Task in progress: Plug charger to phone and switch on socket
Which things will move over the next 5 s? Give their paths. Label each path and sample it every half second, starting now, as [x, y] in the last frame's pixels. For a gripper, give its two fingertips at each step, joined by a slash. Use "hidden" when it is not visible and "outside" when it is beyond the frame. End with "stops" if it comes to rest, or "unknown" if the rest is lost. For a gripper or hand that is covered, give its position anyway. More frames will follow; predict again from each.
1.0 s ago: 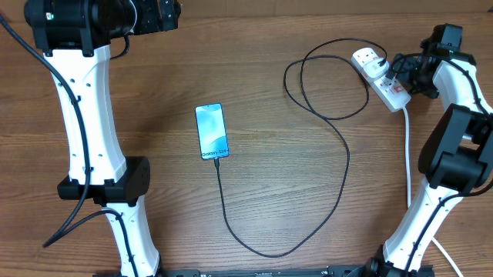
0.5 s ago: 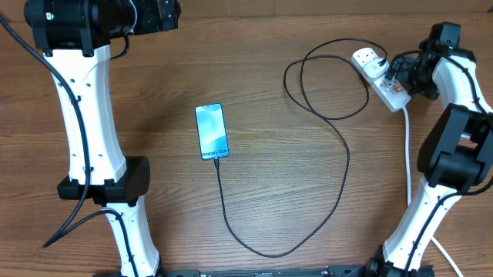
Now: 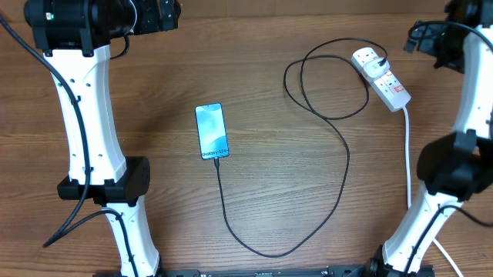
robot's right gripper: [407, 48]/[445, 62] [404, 40]/[450, 55] [418, 64]/[473, 73] [417, 66]/[471, 74] [415, 52]/[475, 53] [388, 87]/[441, 85] [362, 133]/[408, 127] [353, 151]/[396, 145] [349, 154]/[389, 149] [343, 158]/[382, 152] [343, 158]/[381, 152]

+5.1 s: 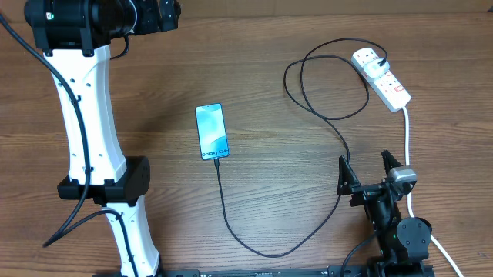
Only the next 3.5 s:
robot's left gripper: [130, 20]/[174, 11] [124, 25]/[169, 16] [110, 57]/[161, 57] [123, 108]/[172, 117] [128, 151]/[173, 156] [134, 159]/[177, 164] stops

